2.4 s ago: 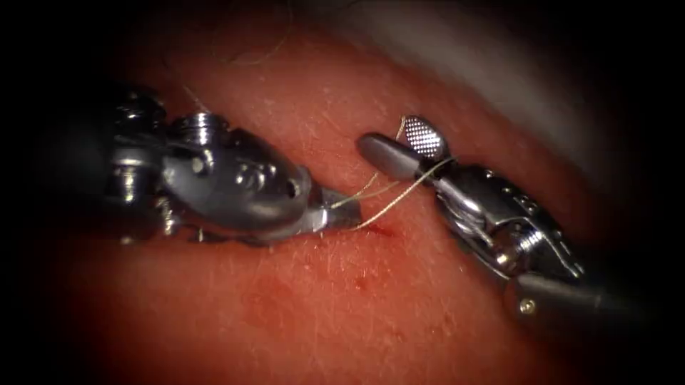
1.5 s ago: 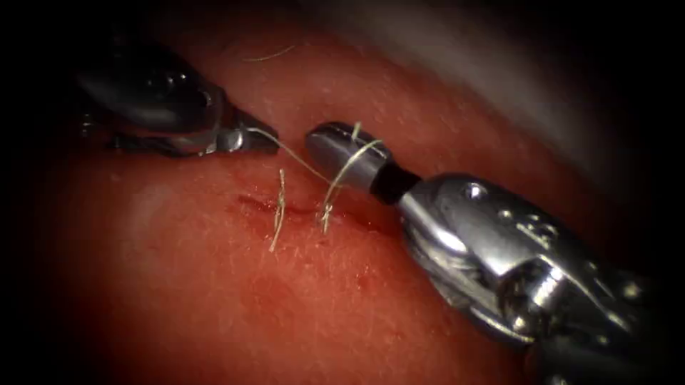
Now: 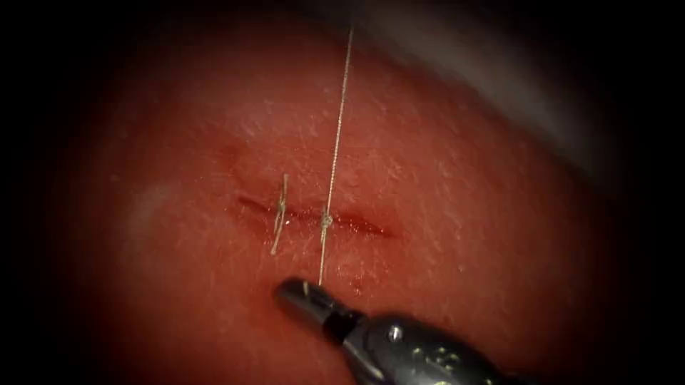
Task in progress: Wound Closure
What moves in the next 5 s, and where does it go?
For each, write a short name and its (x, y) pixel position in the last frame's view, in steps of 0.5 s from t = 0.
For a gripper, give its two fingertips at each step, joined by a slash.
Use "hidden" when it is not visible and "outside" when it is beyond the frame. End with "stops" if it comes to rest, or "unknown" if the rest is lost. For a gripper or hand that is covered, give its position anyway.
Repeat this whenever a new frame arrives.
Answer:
long pale suture thread: (339, 118) (349, 119) (358, 119) (385, 115) (375, 101) (372, 103) (364, 98) (524, 80) (515, 51) (468, 111) (421, 171)
short pale suture tail: (315, 292) (312, 300) (308, 308) stops
right gripper: (285, 281)/(276, 292) (304, 264)/(281, 307) (324, 247)/(286, 321) (355, 163)/(314, 236) (346, 144)/(303, 204) (321, 132)/(278, 188) (285, 125)/(243, 179) (267, 164)/(259, 176) (346, 126)/(314, 192) (372, 184)/(345, 258) (398, 242)/(377, 323)

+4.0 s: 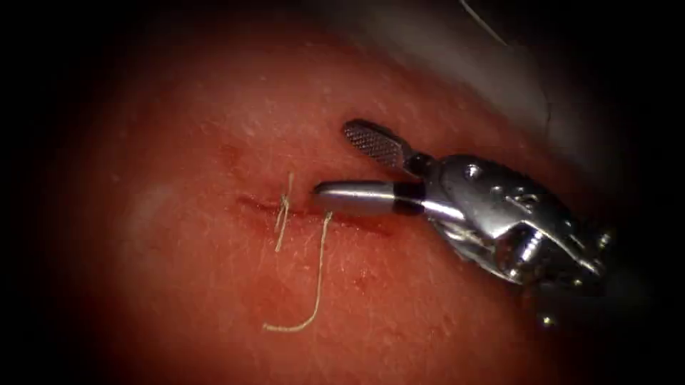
long pale suture thread: (515, 51) (468, 111) (421, 171) (378, 221) (354, 231) (307, 225) (256, 200) (250, 199) (236, 193) (221, 180) (223, 174)
short pale suture tail: (307, 311) (307, 311) (307, 311) (307, 311) (307, 311) (307, 311) (307, 311) (297, 296) (293, 280) (295, 270) (293, 271)
left gripper: outside outside outside (319, 101)/(331, 168) (190, 236)/(188, 299) (187, 317)/(179, 381) (281, 287)/(288, 360) (279, 293)/(281, 328) (281, 290)/(280, 301) (289, 276)/(287, 289) (292, 275)/(290, 289)
right gripper: (346, 126)/(314, 192) (372, 184)/(345, 258) (398, 242)/(377, 323) (425, 286)/(410, 374) (457, 277)/(445, 365) (438, 257)/(426, 350) (383, 230)/(374, 328) (353, 222)/(347, 314) (308, 206)/(308, 292) (259, 195)/(261, 276) (241, 198)/(241, 278)

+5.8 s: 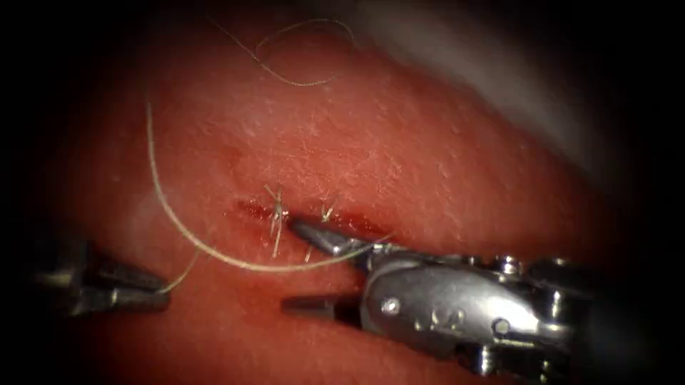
long pale suture thread: (223, 203) (267, 233) (187, 230) (171, 230) (171, 230) (171, 230) (195, 224) (254, 210) (313, 197) (344, 190) (335, 195)
left gripper: (169, 289)/(168, 303) outside (219, 173)/(233, 276) (258, 174)/(267, 270) (239, 98)/(247, 172) (207, 17)/(217, 68) (221, 11)/(231, 55) (266, 12)/(273, 52) (310, 12)/(316, 48) (355, 41)/(358, 69) (399, 112)/(401, 127)
right gripper: (290, 222)/(281, 306) (423, 271)/(407, 357) (497, 268)/(489, 358) (452, 189)/(444, 289) (419, 153)/(412, 257) (405, 169)/(399, 271) (398, 185)/(391, 287) (393, 206)/(387, 308) (388, 227)/(383, 328) (383, 241)/(379, 342) (377, 246)/(373, 347)

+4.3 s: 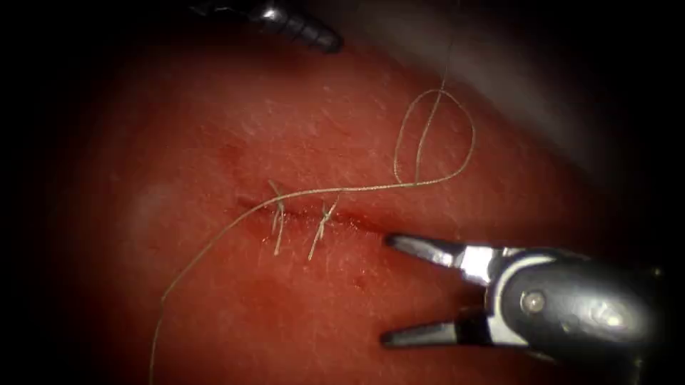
long pale suture thread: (348, 188) (339, 193) (330, 198) (327, 216) (304, 302) (169, 310) (182, 307) stops
curved metal suture needle: hidden hidden hidden hidden (342, 110) (286, 233) (290, 234) stops
left gripper: (337, 13)/(341, 46) (381, 83)/(384, 104) (425, 154)/(426, 161) (345, 218)/(345, 226) outside outside outside outside outside (314, 168)/(321, 224) (323, 199)/(324, 227)
right gripper: (385, 240)/(381, 340) (379, 244)/(375, 345) (374, 249)/(369, 350) (371, 255)/(367, 353) (371, 259)/(367, 359) outside (438, 382)/(438, 384) (436, 374)/(434, 384) (433, 366)/(430, 384) (429, 362)/(426, 384) (425, 361)/(423, 384)

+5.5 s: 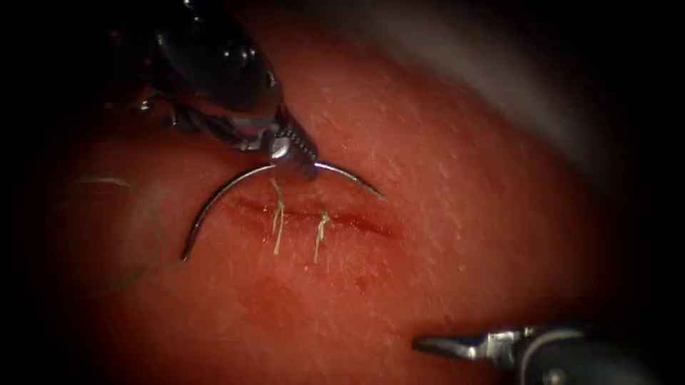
long pale suture thread: (134, 237) (166, 230) (170, 254) (173, 257) (191, 264) (249, 308) (290, 317) (304, 274) (300, 265) (291, 265) (286, 265)
curved metal suture needle: (268, 190) (335, 111) (343, 116) (346, 116) (368, 125) (408, 151) (435, 166) (442, 163) (428, 173) (409, 185) (399, 197)
left gripper: (317, 159)/(315, 178) (378, 55)/(378, 77) (378, 55)/(383, 80) (379, 54)/(383, 82) (380, 50)/(384, 79) (326, 19)/(331, 51) (317, 29)/(330, 71) (372, 101)/(406, 162) (385, 150)/(411, 197) (388, 194)/(398, 217) (395, 215)/(396, 224)
right gripper: (413, 343)/(411, 384) (331, 275)/(296, 345) (328, 208)/(284, 266) (300, 187)/(255, 237) (290, 184)/(244, 220) (374, 186)/(350, 216) (442, 167)/(435, 193) (487, 117)/(486, 142) (486, 109)/(485, 140) (473, 113)/(471, 150) (471, 97)/(461, 188)

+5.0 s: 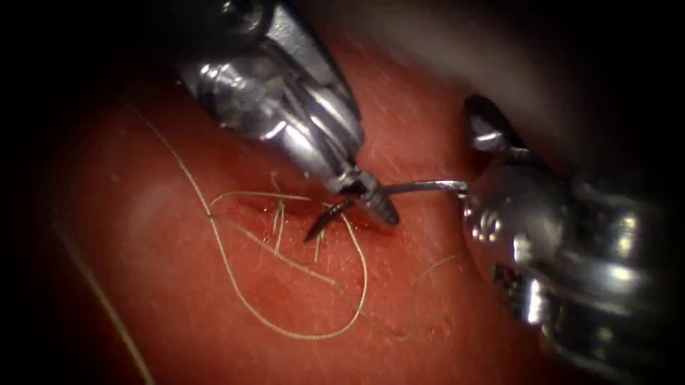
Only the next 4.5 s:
long pale suture thread: (286, 265) (286, 265) (304, 255) (313, 243) (331, 219) (341, 213) (353, 200) (360, 196) (386, 202) (417, 209)
curved metal suture needle: (399, 197) (398, 149) (296, 136) (251, 149) (268, 150) (286, 166) (307, 183) (323, 184) (355, 199) (446, 203)
left gripper: (395, 215)/(396, 224) (372, 170)/(372, 179) (280, 156)/(281, 163) (247, 169)/(248, 177) (279, 181)/(279, 188) (304, 202)/(304, 209) (325, 216)/(325, 223) (342, 217)/(342, 225) (368, 230)/(369, 237) (392, 195)/(419, 223)
right gripper: (471, 97)/(461, 188) (442, 95)/(421, 199) (452, 118)/(396, 225) (470, 145)/(420, 237) (457, 180)/(425, 273) (431, 228)/(423, 323) (389, 166)/(367, 262) (383, 134)/(355, 212) (350, 134)/(337, 168) (438, 143)/(431, 168)

